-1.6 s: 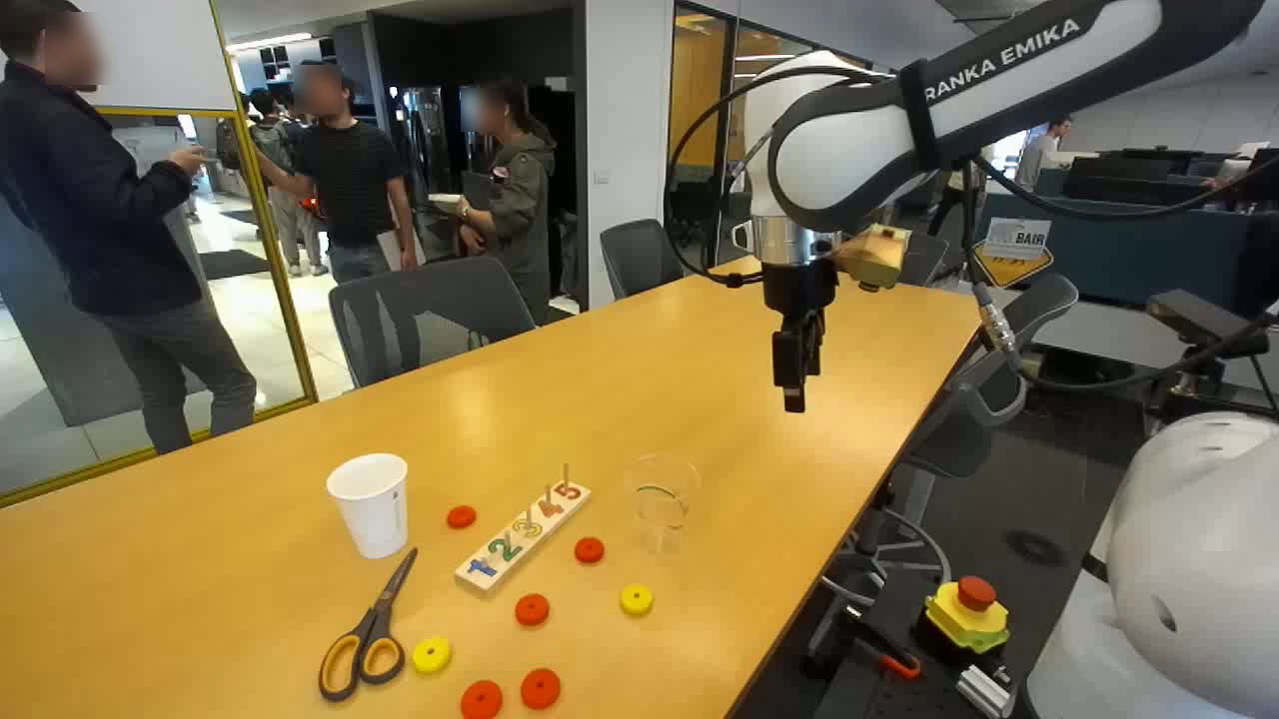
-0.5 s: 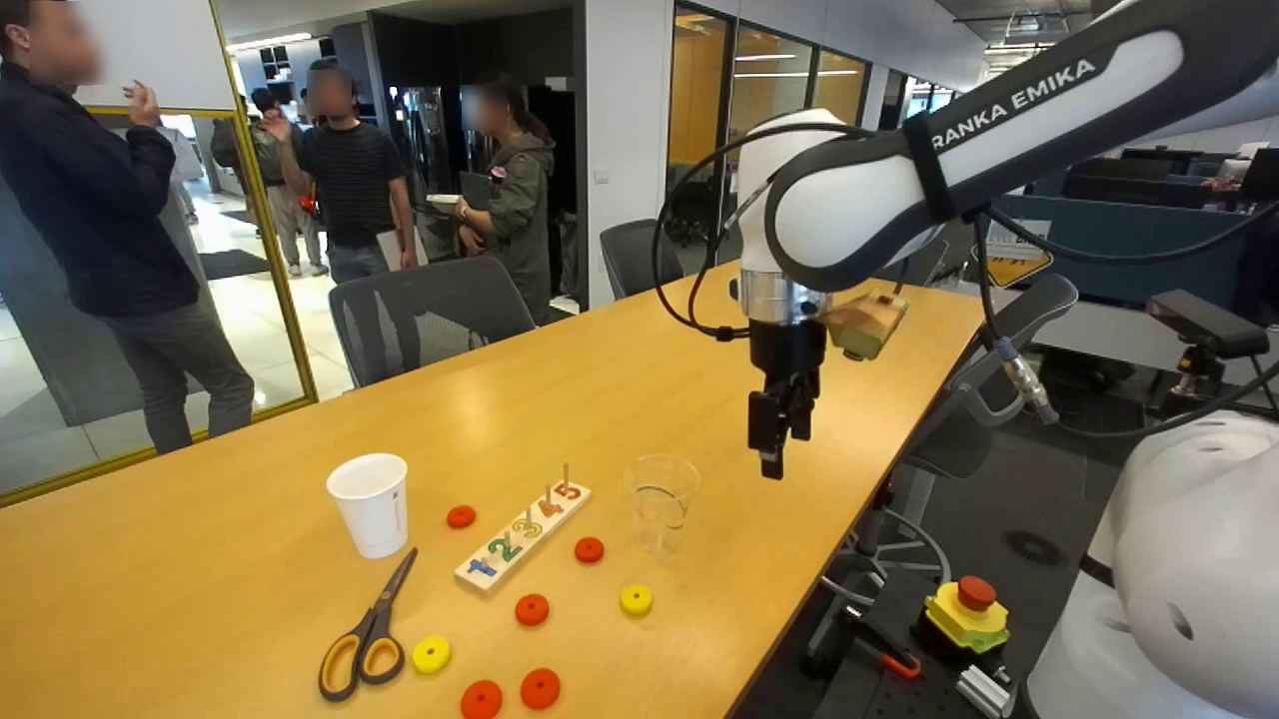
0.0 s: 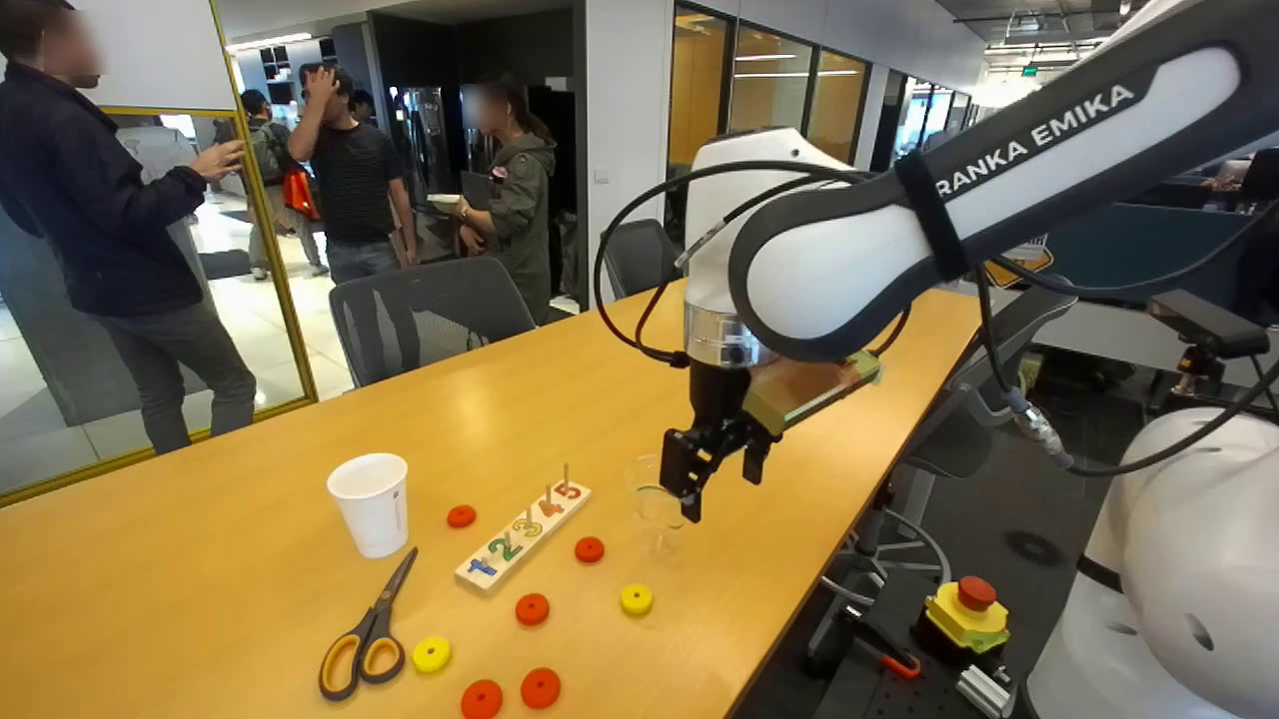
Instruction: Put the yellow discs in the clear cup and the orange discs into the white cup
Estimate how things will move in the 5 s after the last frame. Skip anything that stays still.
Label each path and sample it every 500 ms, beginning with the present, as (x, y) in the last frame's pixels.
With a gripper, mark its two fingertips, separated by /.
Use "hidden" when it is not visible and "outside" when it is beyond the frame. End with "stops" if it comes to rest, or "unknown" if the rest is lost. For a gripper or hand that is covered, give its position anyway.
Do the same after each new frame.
yellow disc: (636, 599) (636, 599) (636, 599) (639, 598) (643, 607) (642, 613) (640, 612) (639, 611) (639, 600) (638, 558) (636, 516)
gripper: (750, 481)/(694, 516) (713, 533)/(635, 554) (702, 588)/(621, 590) (698, 616)/(624, 610) (686, 620)/(612, 613) (676, 621)/(600, 617) (677, 619)/(601, 616) (679, 614)/(604, 611) (662, 608)/(620, 607) (654, 606)/(621, 607) (639, 545)/(604, 548)

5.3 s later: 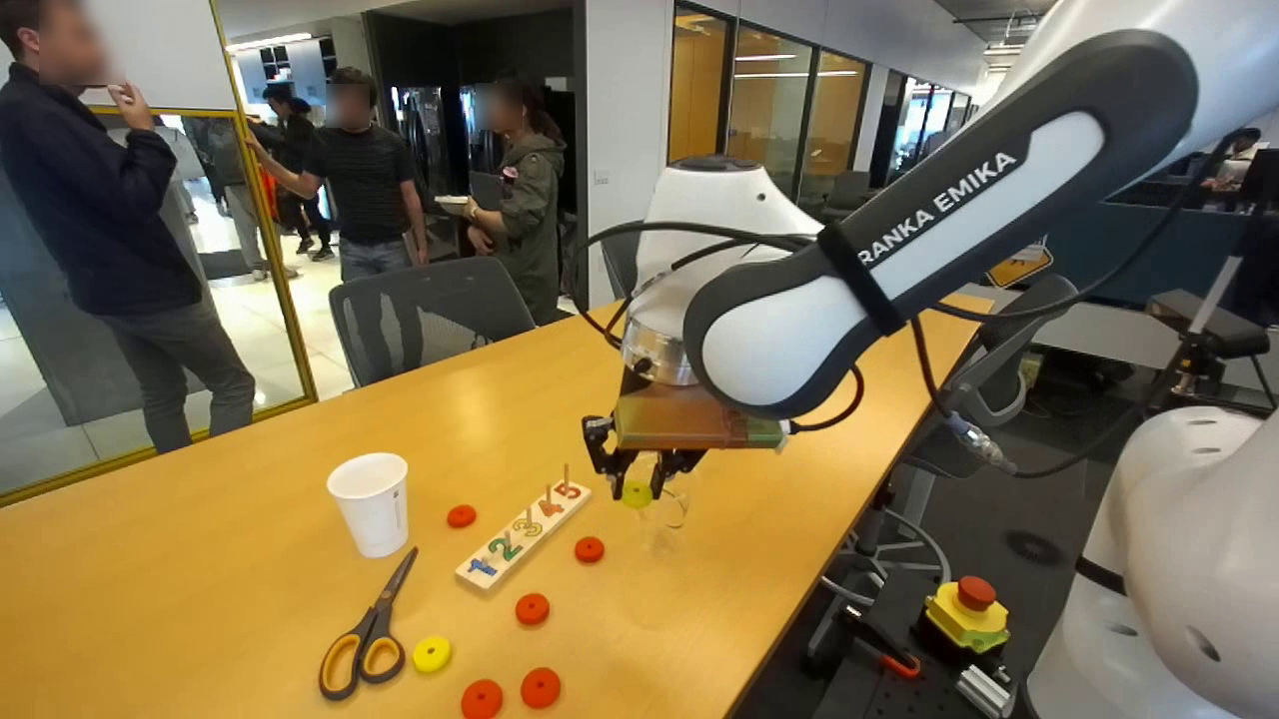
yellow disc: (636, 493) (648, 488) (660, 483) (660, 495) (655, 535) hidden hidden hidden hidden hidden hidden
gripper: (652, 493)/(618, 494) (680, 447)/(649, 448) (690, 468)/(660, 470) (689, 467)/(646, 469) (679, 462)/(612, 476) (647, 554)/(581, 601) (648, 651)/outside (596, 656)/outside (563, 655)/outside (555, 652)/outside (549, 660)/(519, 715)

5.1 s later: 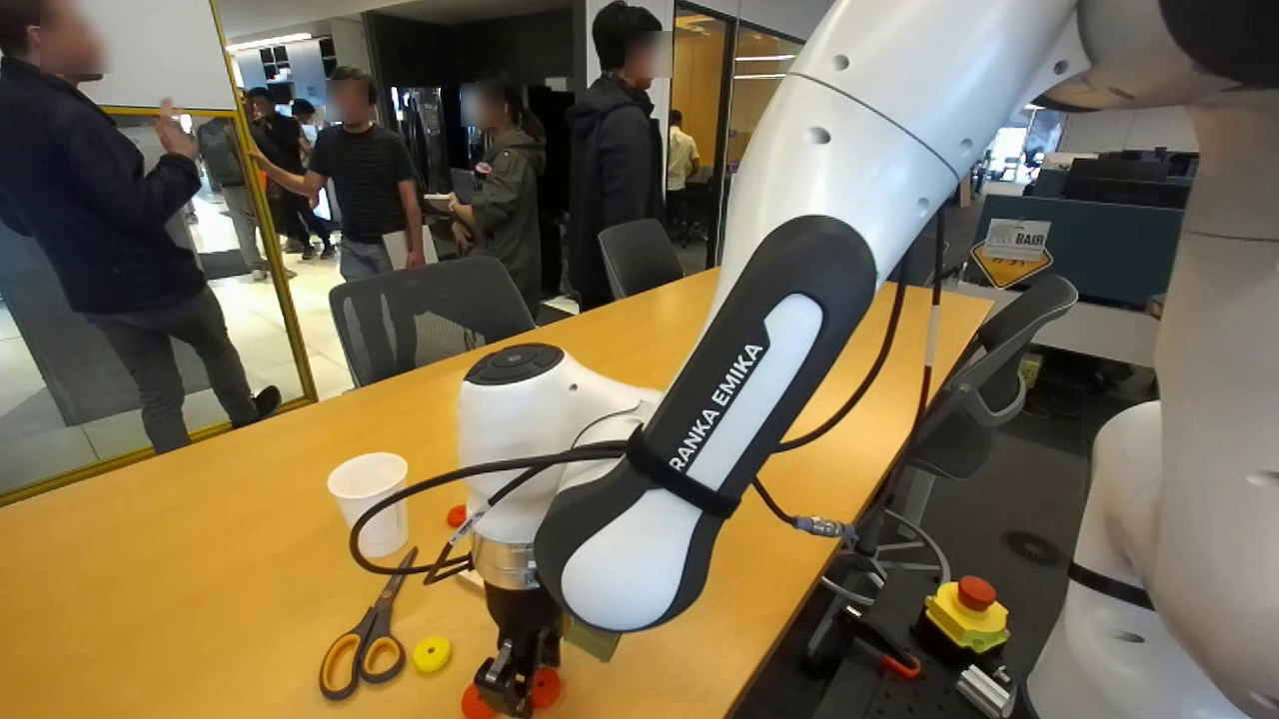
orange disc: (540, 689) (518, 666) (437, 582) (377, 517) (358, 483) hidden hidden hidden hidden hidden hidden
gripper: (548, 661)/(521, 711) (533, 653)/(515, 688) (443, 571)/(420, 603) (377, 493)/(352, 521) (361, 471)/(339, 497) (371, 447)/(353, 470) (390, 438)/(360, 472) (402, 415)/(368, 459) (456, 410)/(439, 449) (475, 440)/(463, 479) (475, 466)/(465, 506)

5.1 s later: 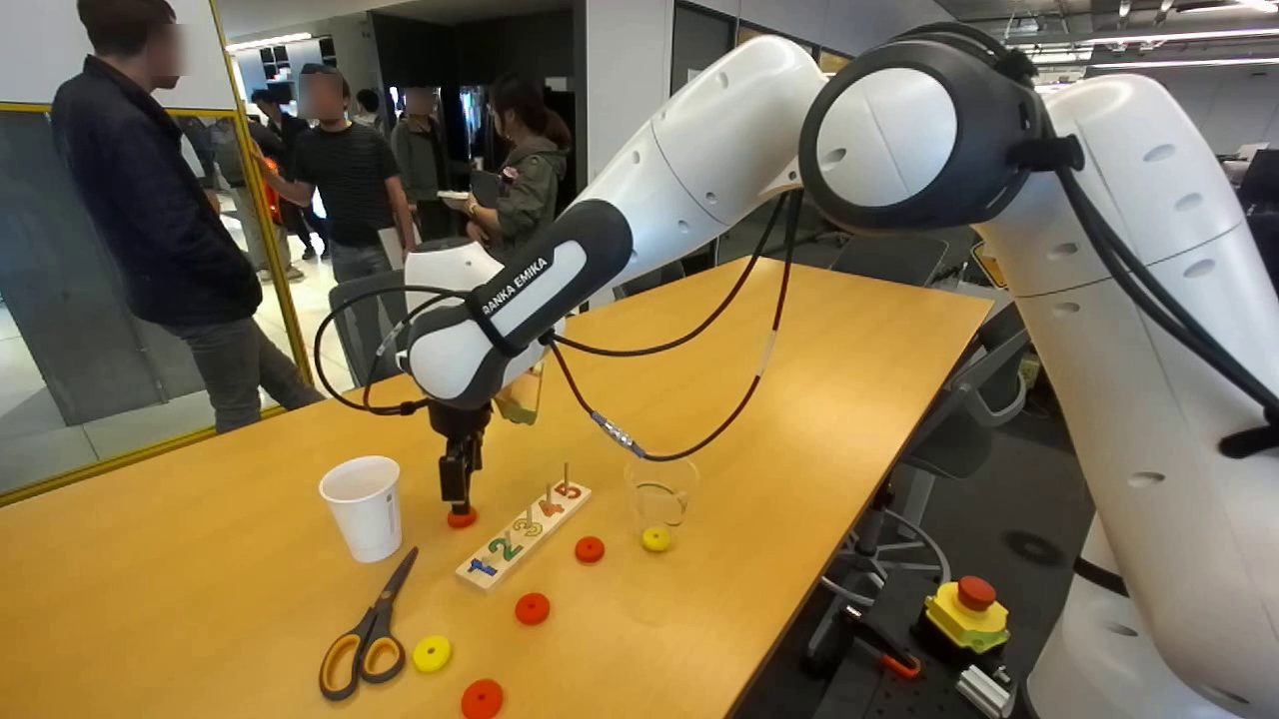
orange disc: (462, 515) (462, 515) (462, 515) (462, 515) (462, 515) (460, 517) (439, 469) (398, 441) (380, 458) hidden hidden
gripper: (476, 469)/(465, 510) (473, 483)/(463, 525) (475, 495)/(464, 537) (472, 496)/(461, 539) (469, 498)/(459, 535) (463, 508)/(457, 528) (446, 467)/(439, 488) (400, 421)/(390, 445) (384, 449)/(370, 473) (378, 465)/(363, 487) (378, 458)/(354, 490)

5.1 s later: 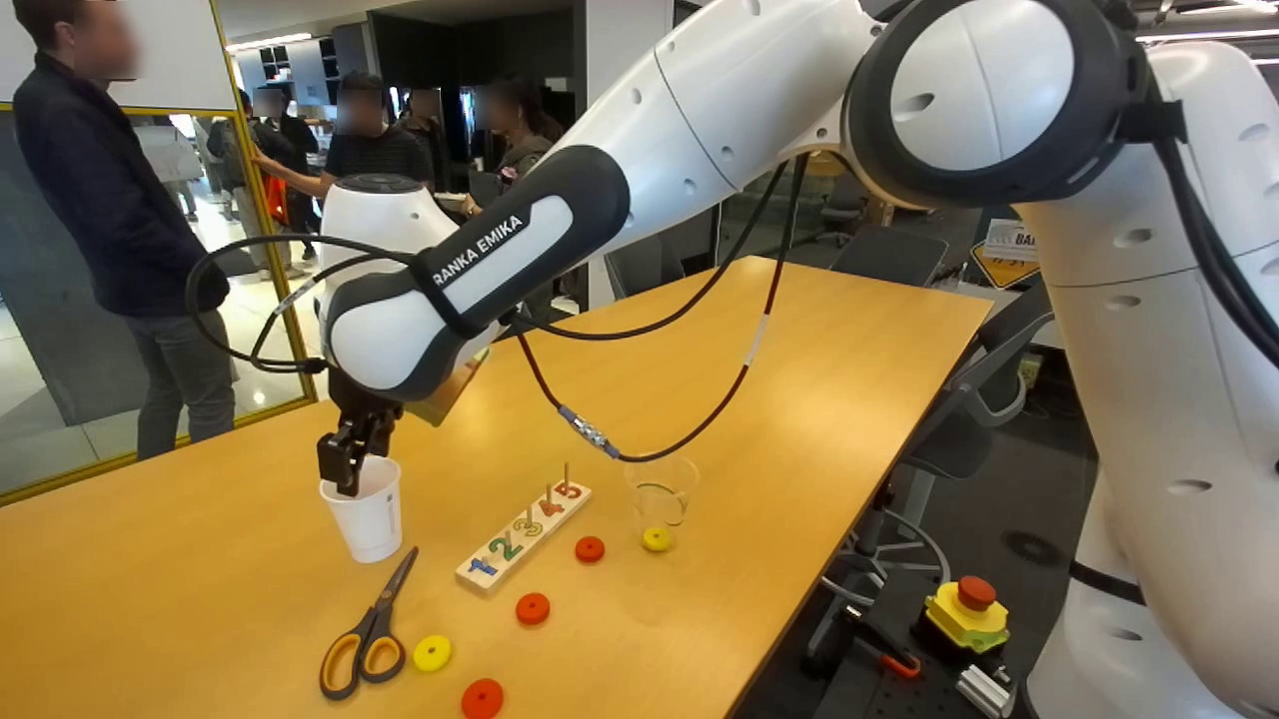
gripper: (379, 454)/(352, 489) (399, 416)/(361, 462) (447, 491)/(418, 551) (465, 580)/(443, 656) (448, 615)/(426, 700) (452, 624)/(432, 709) (445, 604)/(424, 684) (442, 613)/(421, 692) (454, 612)/(434, 690) stops

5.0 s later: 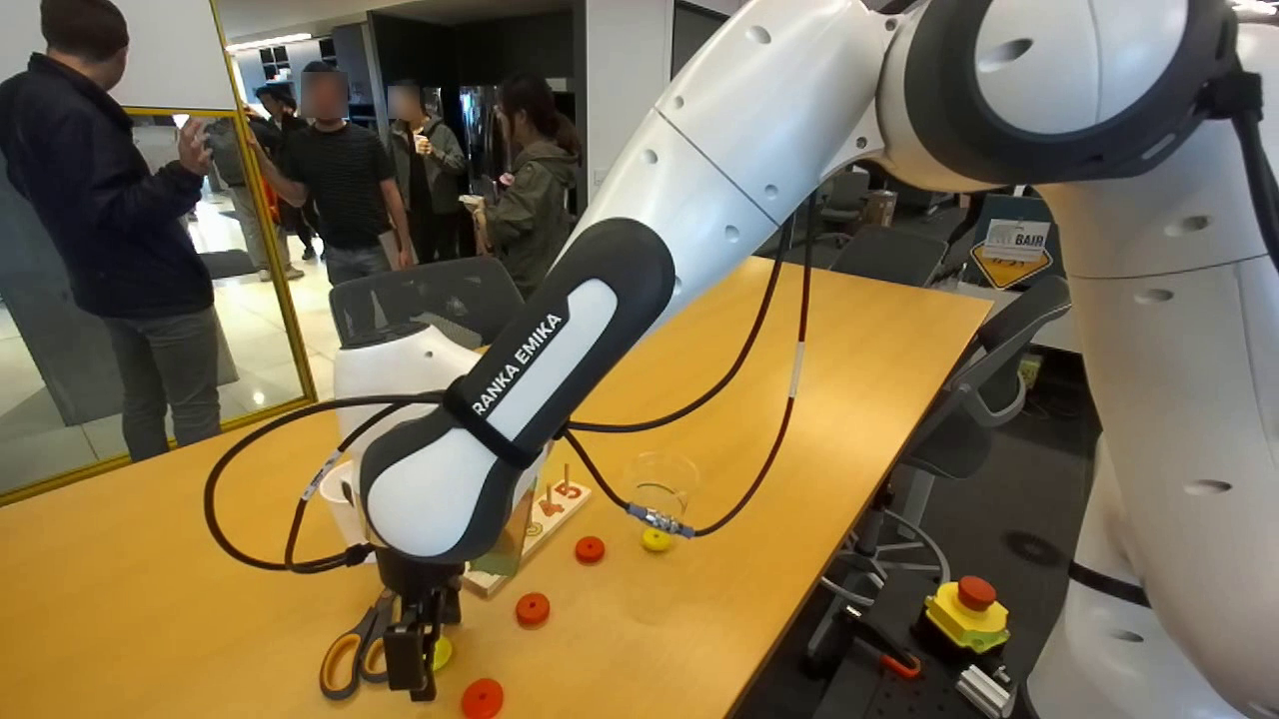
yellow disc: (432, 653) (432, 653) (429, 645) (446, 584) (519, 476) (613, 418) (652, 425) (660, 439) (667, 454) (667, 485) (658, 525)
gripper: (450, 621)/(427, 691) (442, 631)/(424, 684) (433, 637)/(422, 668) (438, 579)/(426, 609) (524, 455)/(513, 478) (629, 400)/(618, 418) (662, 421)/(653, 439) (674, 442)/(666, 459) (674, 451)/(666, 468) (675, 446)/(661, 473) (647, 434)/(635, 478)

